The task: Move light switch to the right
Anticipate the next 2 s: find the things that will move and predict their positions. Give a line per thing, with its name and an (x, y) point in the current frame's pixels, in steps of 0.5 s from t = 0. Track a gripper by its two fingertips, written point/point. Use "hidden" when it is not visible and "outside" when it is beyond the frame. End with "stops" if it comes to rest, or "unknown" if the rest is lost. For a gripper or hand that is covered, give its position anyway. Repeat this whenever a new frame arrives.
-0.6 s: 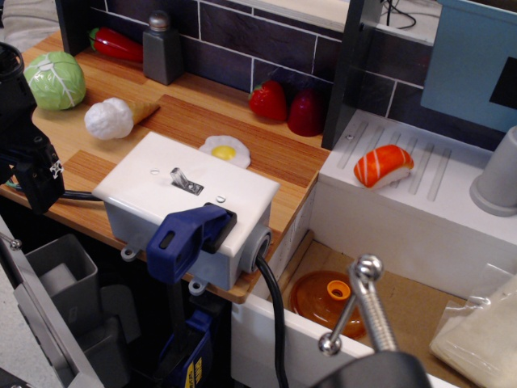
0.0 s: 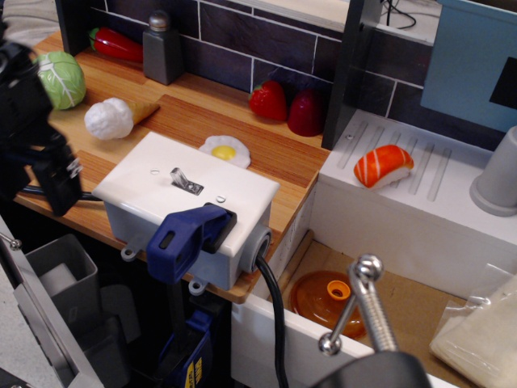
light switch toggle: (180, 178) (180, 178) (180, 178) (180, 178) (194, 181)
black robot gripper: (7, 199)/(61, 215) (67, 179)/(123, 190) (121, 171)/(179, 178) (166, 179)/(223, 185) (187, 183)/(250, 192)

